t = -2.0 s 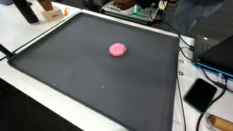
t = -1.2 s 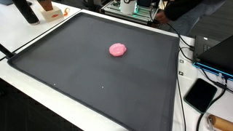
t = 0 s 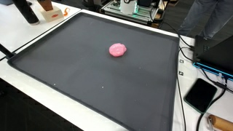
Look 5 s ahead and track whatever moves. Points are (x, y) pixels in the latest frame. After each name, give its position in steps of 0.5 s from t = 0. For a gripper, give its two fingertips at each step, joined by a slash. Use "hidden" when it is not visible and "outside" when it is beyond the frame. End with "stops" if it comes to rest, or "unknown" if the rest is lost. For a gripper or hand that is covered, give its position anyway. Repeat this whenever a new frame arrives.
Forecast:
thin wooden stick: hidden hidden (109, 1) (107, 8) (103, 21) (101, 31) (100, 37) (99, 40) (101, 41) (107, 38) (112, 36)
gripper: outside outside outside (100, 2)/(102, 1) (98, 19)/(100, 18) (95, 29)/(97, 28) (95, 35)/(96, 34) (95, 38)/(97, 38) (94, 39)/(96, 38) (96, 37)/(98, 37) (105, 32)/(108, 31)

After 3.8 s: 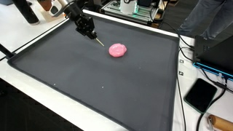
thin wooden stick: (99, 41) (105, 39) (110, 37) (116, 35) (121, 37) (120, 37) (126, 37) (133, 37) (137, 40) (136, 42) (134, 44)
gripper: (95, 39)/(96, 38) (95, 38)/(96, 38) (101, 34)/(103, 34) (110, 31)/(113, 30) (116, 32)/(119, 32) (115, 32)/(118, 32) (119, 32)/(122, 32) (132, 31)/(135, 32) (138, 36)/(141, 37) (140, 41)/(142, 42) (139, 42)/(140, 43)

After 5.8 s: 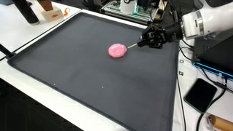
thin wooden stick: (133, 45) (133, 46) (131, 46) (124, 49) (118, 52) (115, 50) (113, 46) (111, 43) (117, 34) (124, 24) (129, 15)
gripper: (137, 43)/(138, 44) (137, 43)/(138, 45) (134, 43)/(135, 45) (126, 46)/(129, 47) (117, 48)/(119, 49) (111, 45)/(114, 46) (109, 42)/(112, 43) (107, 39)/(109, 40) (107, 35)/(110, 36) (114, 23)/(116, 24) (127, 5)/(130, 5)

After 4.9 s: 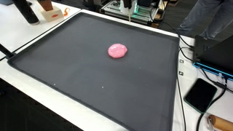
thin wooden stick: (129, 15) hidden hidden (129, 14) (123, 27) (119, 35) (118, 38) (118, 41) (118, 44) (118, 45) (118, 46)
gripper: (125, 7)/(129, 8) outside outside (125, 5)/(129, 6) (117, 23)/(120, 24) (115, 30)/(118, 31) (115, 35)/(117, 36) (115, 38)/(117, 39) (115, 40)/(118, 41) (115, 41)/(118, 42) (115, 43)/(118, 44)

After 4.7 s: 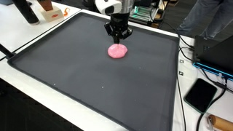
thin wooden stick: (118, 45) (118, 46) (118, 47) (118, 46) (118, 46) (117, 44) (115, 33) (115, 25) (116, 20) (116, 20) (106, 23)
gripper: (115, 42)/(118, 43) (116, 43)/(118, 44) (116, 44)/(118, 44) (115, 44)/(118, 44) (115, 43)/(117, 44) (114, 39)/(117, 40) (112, 27)/(115, 28) (111, 16)/(115, 17) (112, 12)/(116, 13) (112, 12)/(116, 13) (98, 11)/(101, 11)

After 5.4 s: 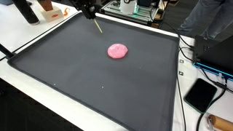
thin wooden stick: (98, 25) (99, 30) (100, 30) (100, 31) (101, 32) (99, 32) (99, 32) (101, 30) (104, 31) (108, 37) (111, 42)
gripper: (91, 19)/(94, 19) (93, 26)/(95, 25) (94, 27)/(95, 26) (94, 29)/(96, 28) (95, 30)/(97, 29) (94, 30)/(96, 29) (92, 29)/(94, 29) (94, 28)/(96, 27) (98, 27)/(100, 26) (103, 34)/(106, 33) (110, 39)/(113, 39)

